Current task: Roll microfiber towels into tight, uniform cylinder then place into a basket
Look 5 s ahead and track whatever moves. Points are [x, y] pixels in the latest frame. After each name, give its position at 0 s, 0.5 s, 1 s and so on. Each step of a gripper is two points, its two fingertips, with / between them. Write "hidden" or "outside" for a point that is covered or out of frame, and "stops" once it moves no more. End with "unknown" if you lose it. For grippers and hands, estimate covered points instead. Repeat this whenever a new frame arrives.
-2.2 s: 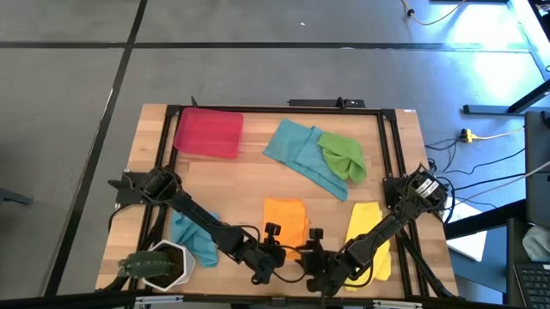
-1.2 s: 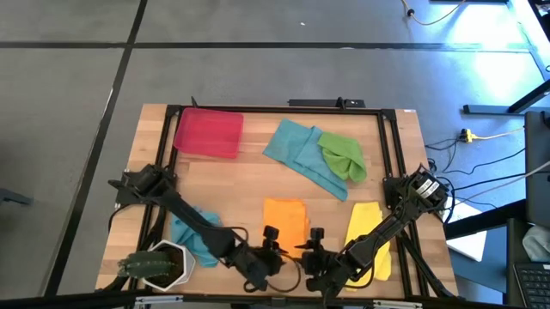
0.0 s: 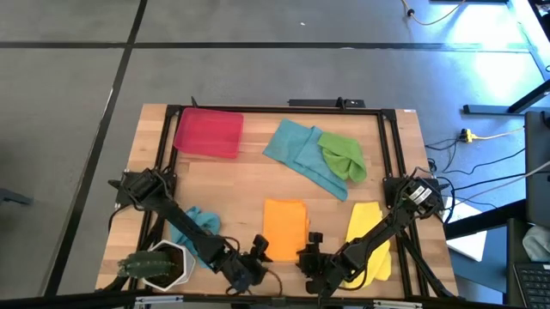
orange microfiber towel: [285, 230] [285, 230] [285, 230] [286, 230] [287, 228] [288, 227] [287, 229] [283, 235] [280, 240] stops
robot's left gripper: [271, 262]/[267, 269] [267, 254]/[263, 259] [268, 254]/[265, 257] [268, 255]/[268, 255] [272, 254]/[272, 254] [276, 255]/[276, 255] [278, 253]/[278, 253] [273, 266]/[273, 266] [275, 267]/[271, 275] [270, 235]/[268, 244] [265, 232]/[265, 239]
robot's right gripper: [297, 264]/[297, 253] [296, 262]/[297, 252] [294, 263]/[295, 252] [300, 269]/[298, 259] [305, 271]/[302, 255] [307, 262]/[305, 247] [305, 258]/[304, 245] [304, 260]/[303, 247] [302, 277]/[300, 261] [305, 281]/[305, 274] [304, 258]/[304, 258]

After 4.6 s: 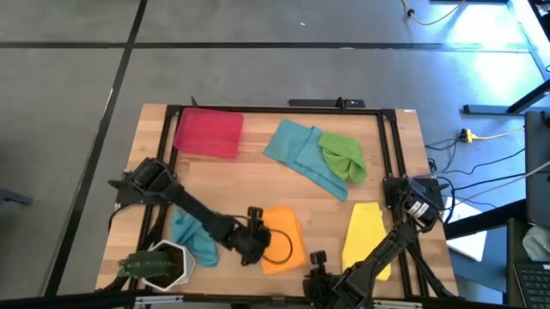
orange microfiber towel: [279, 239] [277, 242] [275, 242] [274, 242] [274, 241] [274, 236] [274, 232] stops
robot's left gripper: [267, 228]/[266, 236] [265, 235]/[265, 243] [274, 233]/[273, 241] [277, 229]/[276, 238] [271, 209]/[271, 216] [270, 225]/[270, 233] [272, 236]/[271, 244] [258, 252]/[256, 261] [249, 239]/[246, 249] [247, 240]/[244, 251] [248, 255]/[246, 267]
robot's right gripper: [305, 279]/[305, 276] [303, 256]/[303, 255] [308, 237]/[308, 236] [313, 232]/[313, 231] [302, 258]/[302, 258] [306, 232]/[307, 232] [304, 216]/[304, 216] [307, 258]/[307, 256] [302, 261]/[300, 250] [303, 256]/[301, 246] [305, 260]/[305, 251]

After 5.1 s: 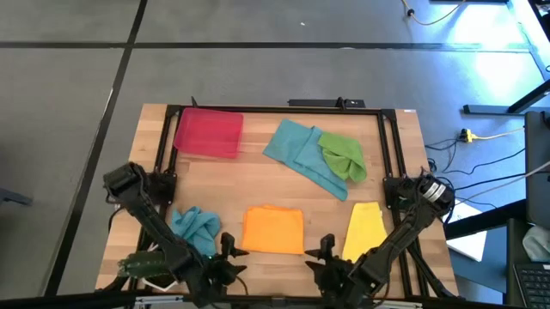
orange microfiber towel: [273, 229] [273, 229] [273, 229] [273, 229] [273, 229] [273, 229] [273, 229] [273, 227] [274, 233] [274, 240] [276, 225]
robot's left gripper: [249, 254]/[247, 266] [253, 250]/[249, 263] [253, 252]/[248, 264] [248, 246]/[244, 257] [249, 244]/[244, 253] [249, 242]/[246, 248] [248, 242]/[248, 244] [248, 243]/[248, 243] [248, 251]/[248, 251] [252, 257]/[252, 257] [250, 250]/[250, 250]
robot's right gripper: [306, 261]/[306, 251] [311, 259]/[309, 248] [302, 264]/[300, 254] [302, 260]/[299, 248] [302, 253]/[299, 243] [301, 253]/[299, 243] [299, 252]/[298, 245] [299, 247]/[299, 246] [300, 254]/[300, 253] [300, 253]/[300, 252] [304, 242]/[304, 241]

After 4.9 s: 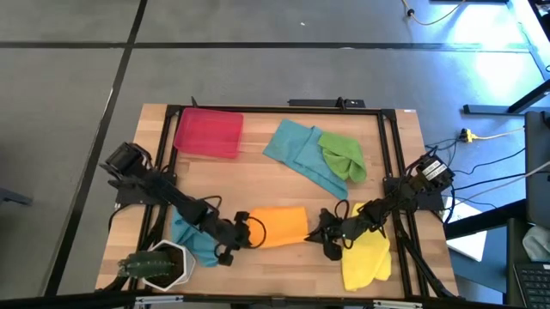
orange microfiber towel: [277, 227] [274, 219] [274, 216] stops
robot's left gripper: [251, 249]/[251, 249] [251, 241]/[251, 241] [252, 238]/[252, 241] [259, 234]/[257, 241] [277, 234]/[276, 241] [271, 220]/[271, 227] [270, 220]/[269, 227] [270, 220]/[269, 226] [270, 220]/[270, 226] [272, 224]/[271, 231] [266, 229]/[264, 236]
robot's right gripper: [305, 241]/[305, 240] [303, 229]/[303, 228] [303, 225]/[303, 224] [303, 224]/[303, 224] [303, 224]/[303, 224] [301, 228]/[301, 225] [294, 250]/[292, 234] [291, 245]/[290, 235] [288, 224]/[288, 224] [291, 221]/[291, 220] [291, 220]/[291, 219]

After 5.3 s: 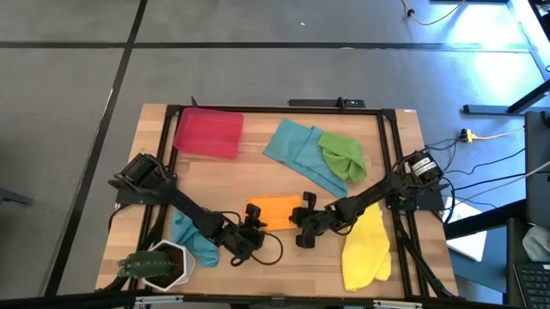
orange microfiber towel: [274, 213] [273, 209] [272, 208] [273, 210] [274, 212] [275, 215] [275, 218] [276, 222] [276, 224] [277, 226] [276, 228]
robot's left gripper: [267, 226]/[265, 233] [268, 220]/[265, 229] [268, 217]/[265, 226] [267, 216]/[266, 218] [267, 217]/[267, 217] [267, 227]/[267, 227] [269, 232]/[269, 232] [270, 235]/[270, 235] [272, 236]/[272, 236] [272, 239]/[272, 239] [268, 244]/[268, 244]
robot's right gripper: [290, 218]/[290, 218] [288, 213]/[288, 212] [288, 213]/[288, 213] [288, 214]/[288, 213] [289, 223]/[289, 222] [295, 242]/[293, 232] [294, 242]/[290, 231] [295, 239]/[292, 230] [296, 238]/[293, 229] [295, 236]/[295, 236] [292, 248]/[292, 247]

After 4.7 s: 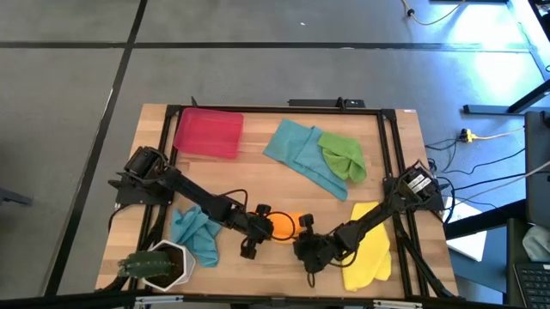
robot's left gripper: [271, 240]/[271, 240] [265, 244]/[265, 244] [261, 236]/[261, 236] [265, 230]/[264, 235] [271, 222]/[269, 229] [277, 215]/[275, 222] [282, 220]/[277, 236] [278, 224]/[276, 240] [276, 221]/[277, 236] [276, 215]/[278, 229] [275, 214]/[277, 227]

